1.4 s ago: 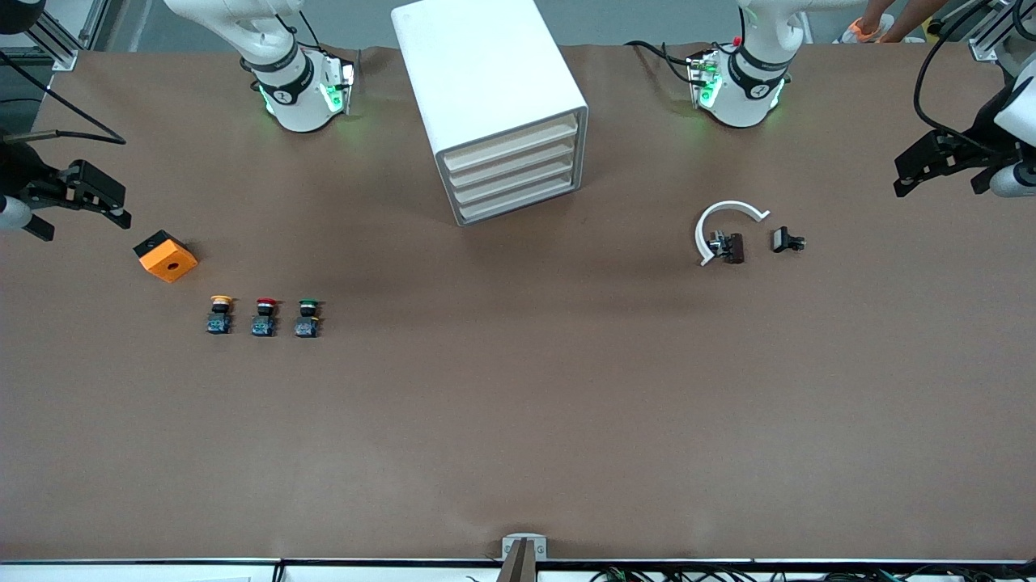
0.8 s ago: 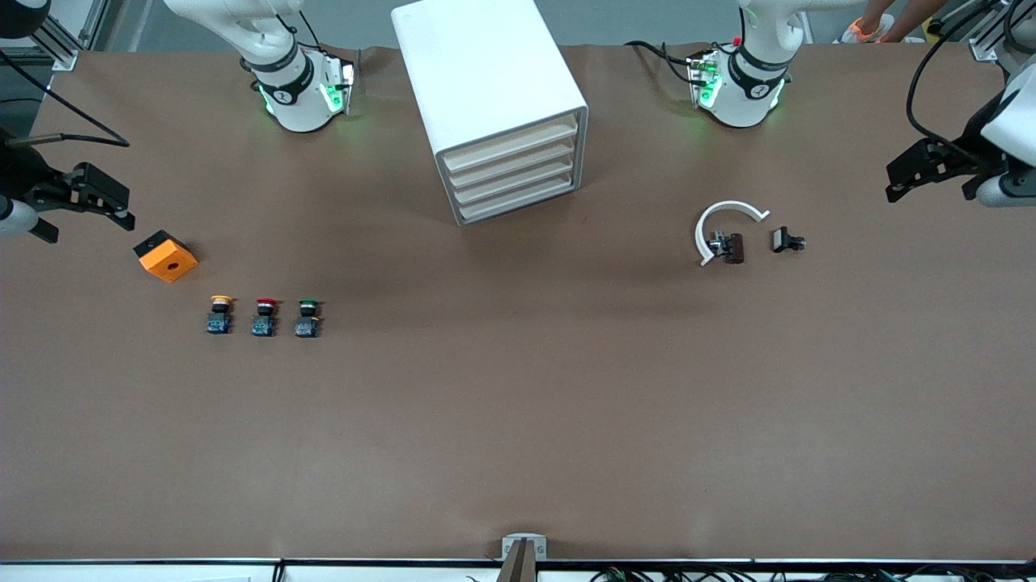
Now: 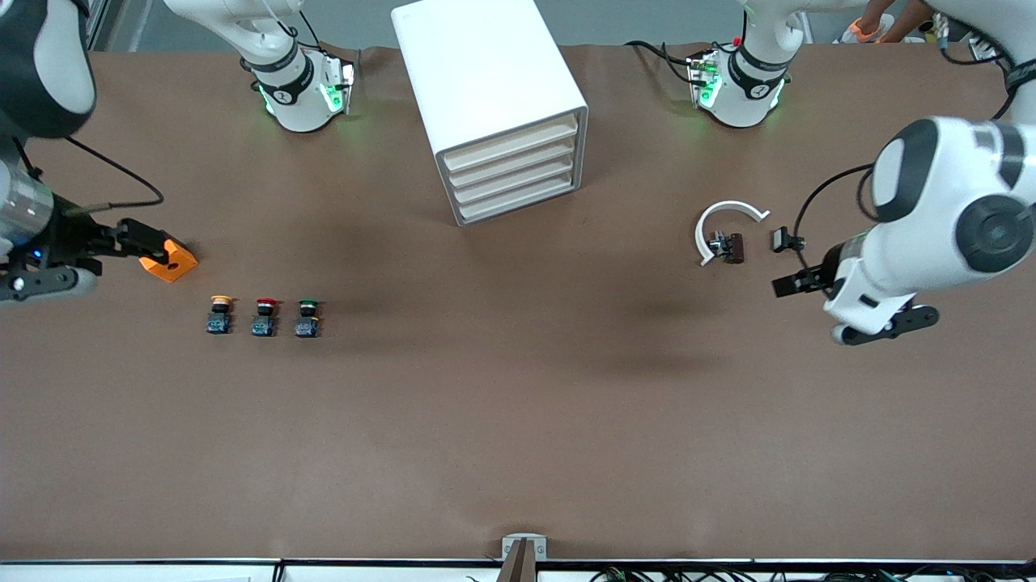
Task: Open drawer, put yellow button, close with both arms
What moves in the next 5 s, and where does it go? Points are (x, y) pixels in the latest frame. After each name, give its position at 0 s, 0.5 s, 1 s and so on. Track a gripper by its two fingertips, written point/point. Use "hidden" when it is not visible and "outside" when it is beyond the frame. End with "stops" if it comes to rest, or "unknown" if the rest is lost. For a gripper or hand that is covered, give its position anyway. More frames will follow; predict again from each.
yellow push button: (218, 315) (218, 315) (218, 315) (218, 315) (218, 315) (217, 315) (216, 315) (214, 311) (215, 301) (232, 261) (287, 202)
white cabinet drawer: (495, 91) (495, 91) (495, 91) (495, 91) (495, 91) (495, 91) (495, 91) (495, 91) (498, 98) (510, 133) (525, 168)
robot's left gripper: (782, 288)/(834, 273) (708, 304)/(744, 270) (662, 284)/(674, 237) (623, 261)/(625, 215) (584, 237)/(578, 197) (561, 208)/(556, 172) (536, 176)/(533, 150) (521, 160)/(519, 140) (514, 147)/(513, 141) (532, 181)/(532, 176) (548, 224)/(547, 219)
robot's right gripper: (102, 269)/(164, 259) (144, 313)/(196, 307) (169, 315)/(216, 312) (175, 323)/(219, 320) (186, 326)/(228, 322) (190, 322)/(230, 320) (204, 321)/(224, 320) (205, 317)/(223, 316) (203, 311)/(222, 309) (220, 265)/(242, 268) (265, 207)/(289, 216)

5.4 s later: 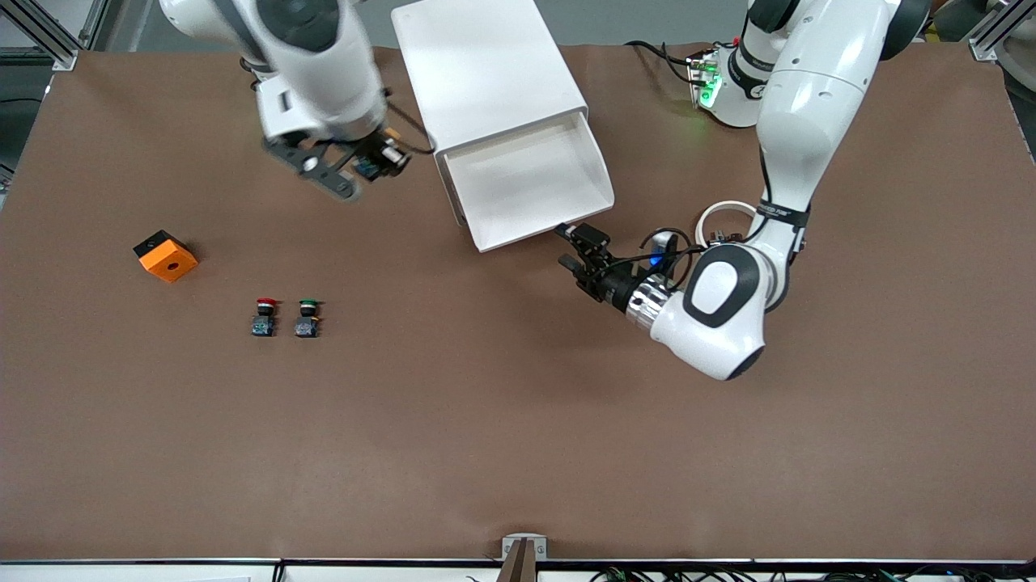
yellow push button: (379, 157) (458, 166) (505, 175) (516, 182) (526, 190) (533, 194) (533, 194) (533, 194) (533, 194) (531, 193) hidden
white cabinet drawer: (526, 173) (526, 173) (526, 173) (526, 173) (526, 173) (526, 173) (526, 173) (526, 173) (526, 173) (523, 170) (506, 122)
robot's left gripper: (561, 256)/(557, 229) (628, 310)/(622, 269) (693, 339)/(686, 293) (723, 349)/(720, 297) (717, 348)/(723, 294) (711, 339)/(731, 290) (708, 324)/(740, 283) (658, 314)/(699, 286) (585, 269)/(627, 254) (545, 241)/(589, 230) (511, 203)/(553, 191)
robot's right gripper: (363, 155)/(385, 168) (457, 155)/(473, 171) (501, 183)/(514, 200) (519, 185)/(530, 201) (522, 188)/(534, 204) (520, 173)/(542, 213) (515, 164)/(538, 207) (441, 128)/(476, 170) (330, 125)/(382, 153) (223, 144)/(281, 156) (149, 168)/(211, 174)

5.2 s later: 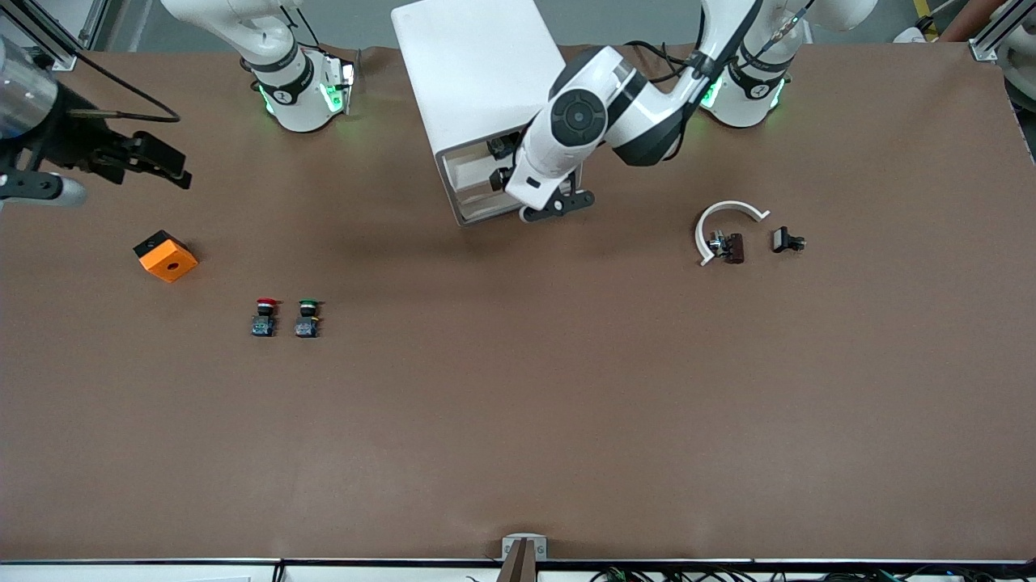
robot's left gripper: (503, 185)/(546, 173) (496, 165)/(538, 152) (550, 241)/(592, 223) (661, 315)/(702, 292) (765, 326)/(815, 300) (844, 295)/(901, 269) (919, 224)/(993, 207) (924, 174)/(1000, 165) (907, 189)/(980, 182) (888, 199)/(957, 194) (880, 196)/(949, 192)
robot's right gripper: (124, 178)/(186, 182) (102, 191)/(166, 195) (103, 191)/(168, 195) (85, 193)/(153, 193) (73, 202)/(144, 198) (63, 233)/(133, 224) (40, 254)/(109, 248) (30, 264)/(100, 258) (24, 262)/(96, 256) (15, 257)/(89, 251) (12, 257)/(86, 251)

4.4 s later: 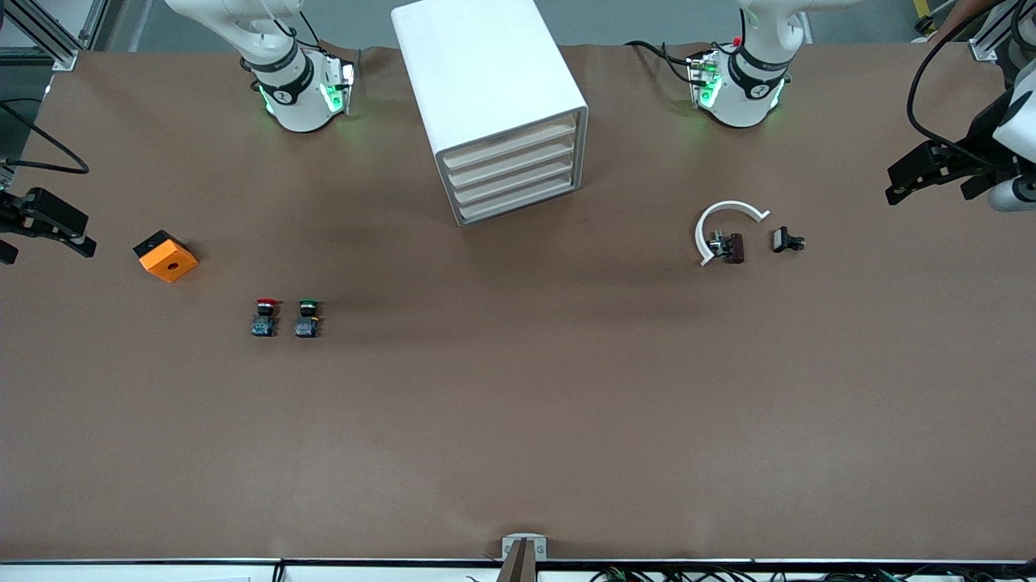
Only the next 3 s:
robot's right gripper: (17, 257)/(90, 251) (12, 257)/(86, 251) (1, 256)/(78, 250) stops

